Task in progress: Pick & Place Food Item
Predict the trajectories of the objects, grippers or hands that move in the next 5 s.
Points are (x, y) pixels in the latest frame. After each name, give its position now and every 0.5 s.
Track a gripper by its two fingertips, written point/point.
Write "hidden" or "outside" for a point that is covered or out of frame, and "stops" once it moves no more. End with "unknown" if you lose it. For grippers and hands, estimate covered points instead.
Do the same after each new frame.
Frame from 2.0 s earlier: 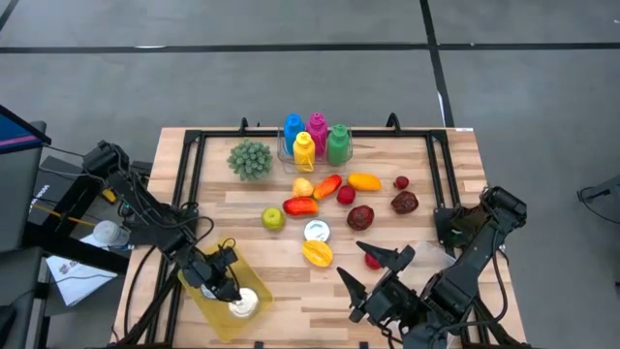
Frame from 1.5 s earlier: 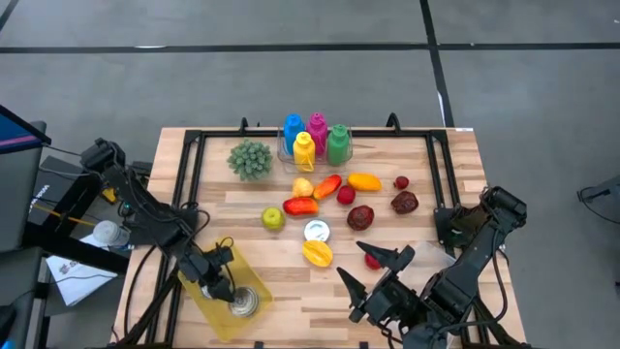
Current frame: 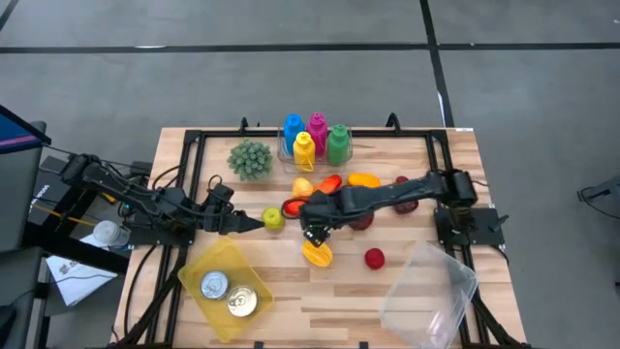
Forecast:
silver tin can: (317, 232) (317, 232) (317, 232) (316, 232) (312, 231) (310, 229) (308, 226) (306, 225) (306, 225) (310, 226) (320, 233)
robot's left gripper: (263, 225)/(254, 223) (263, 225)/(254, 223) (263, 225)/(254, 223) (263, 226)/(253, 225) (262, 230)/(263, 234) (262, 227)/(265, 233) (273, 225)/(279, 231) (273, 222)/(277, 228) stops
robot's right gripper: (318, 227)/(332, 212) (322, 229)/(332, 214) (324, 225)/(324, 224) (323, 223)/(323, 223) (320, 221)/(320, 221) (314, 218)/(314, 218) (314, 215)/(315, 215) (314, 215)/(323, 206) (317, 218)/(325, 211) (320, 218)/(321, 217) (327, 224)/(327, 224)

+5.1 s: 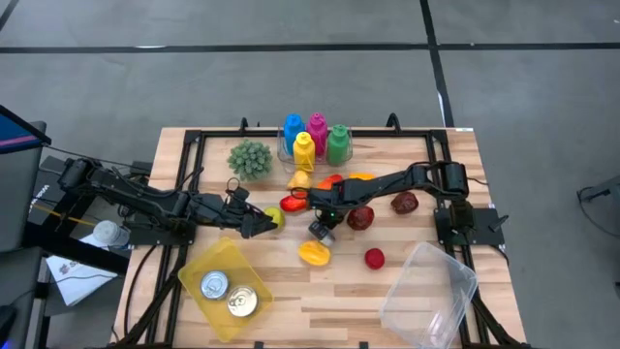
silver tin can: (323, 235) (322, 244) (323, 244) (324, 242) (324, 242) (323, 241) (320, 239) (316, 237) (310, 236) (308, 240) (298, 248)
yellow starfruit: (314, 253) (304, 271) stops
robot's left gripper: (273, 219)/(277, 224) (273, 219)/(277, 224) (273, 216)/(278, 221) (273, 215)/(278, 220) (273, 215)/(278, 220) (273, 215)/(278, 220) (282, 224)/(287, 230) (288, 230)/(294, 236) (293, 229)/(299, 235) (310, 236)/(315, 242) (308, 238)/(310, 241)
robot's right gripper: (327, 224)/(327, 224) (327, 222)/(327, 222) (330, 237)/(337, 229) (334, 235)/(337, 231) (336, 234)/(336, 234) (333, 229)/(333, 229) (330, 229)/(330, 229) (326, 228)/(326, 228) stops

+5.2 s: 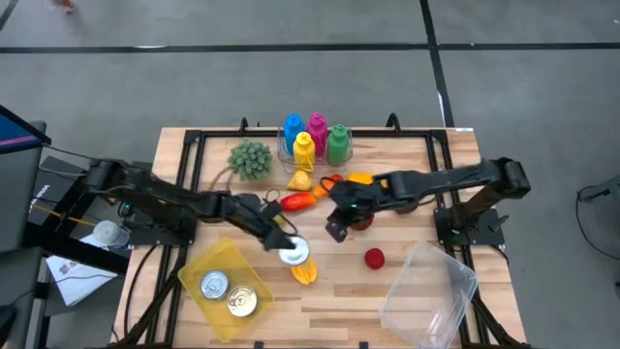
silver tin can: (294, 251) (214, 270) (212, 279) (210, 288) (212, 286) stops
robot's left gripper: (296, 244)/(297, 247) (218, 262)/(220, 267) (211, 285)/(211, 290) (211, 285)/(211, 291) (210, 282)/(210, 292) (205, 281)/(205, 291) (205, 278)/(205, 287) (202, 277)/(202, 286) (200, 276)/(202, 285) (203, 271)/(203, 280) (209, 249)/(211, 258)
robot's right gripper: (328, 221)/(329, 220) (340, 226)/(341, 225) (336, 235)/(336, 235) stops

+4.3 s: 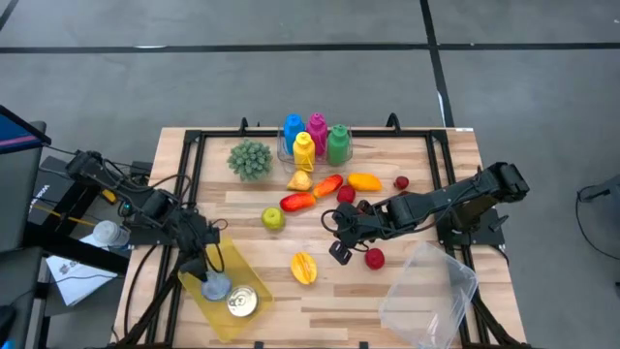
robot's left gripper: (205, 273)/(205, 282) (210, 267)/(209, 276) (203, 249)/(205, 252) (205, 274)/(205, 274) (216, 300)/(216, 300) (207, 275)/(207, 275) (206, 277)/(206, 277) (219, 313)/(219, 313) (227, 274)/(227, 274) (235, 214)/(234, 218) (185, 183)/(184, 184)
robot's right gripper: (335, 235)/(335, 235) (335, 236)/(336, 236) (335, 235)/(335, 234) (336, 236)/(336, 236) (336, 236)/(336, 236) (336, 237)/(336, 236) (336, 237)/(336, 236) (337, 237)/(337, 237) (337, 238)/(337, 237) (331, 236)/(335, 228) (323, 217)/(330, 204)

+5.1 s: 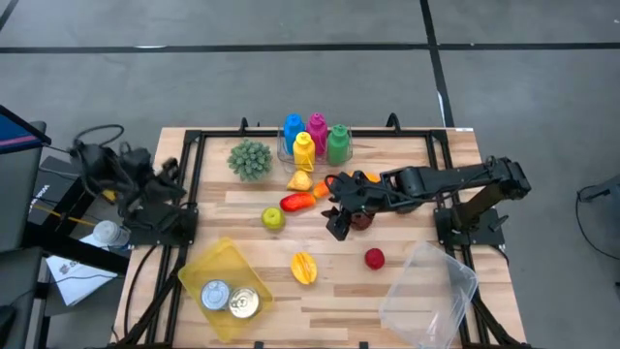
robot's left gripper: (186, 192)/(186, 192) (213, 237)/(213, 237) (222, 228)/(222, 228) (238, 217)/(238, 217) (231, 200)/(231, 200) (231, 207)/(231, 207) (238, 211)/(238, 211) stops
robot's right gripper: (323, 214)/(330, 202) (321, 210)/(328, 199) (321, 213)/(328, 203) (324, 214)/(332, 201) (325, 204)/(331, 191) (311, 197)/(318, 185) (274, 224)/(278, 200) (266, 229)/(267, 205) (268, 226)/(270, 203) (273, 222)/(275, 205) (273, 222)/(275, 205)

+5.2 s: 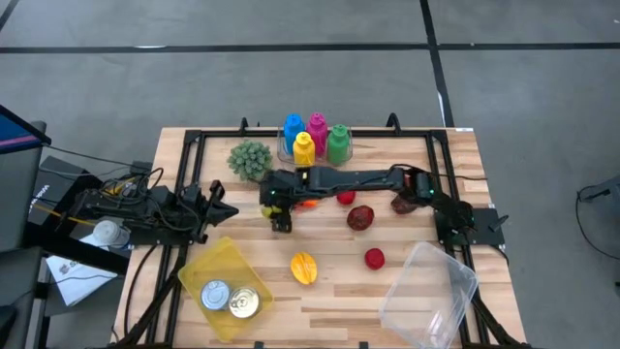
green apple: (272, 208) (284, 217) (295, 225) (306, 234) (353, 251) (400, 269) (424, 285) (415, 301) (406, 316) stops
robot's left gripper: (238, 211)/(238, 211) (239, 227)/(239, 227) stops
robot's right gripper: (270, 217)/(272, 200) (271, 199)/(272, 178) (281, 212)/(279, 187) (312, 247)/(301, 219) (374, 298)/(362, 271) (407, 283)/(414, 262) (422, 294)/(435, 281) (414, 300)/(432, 283) (410, 290)/(427, 269) (363, 253)/(381, 234) (313, 265)/(329, 247)

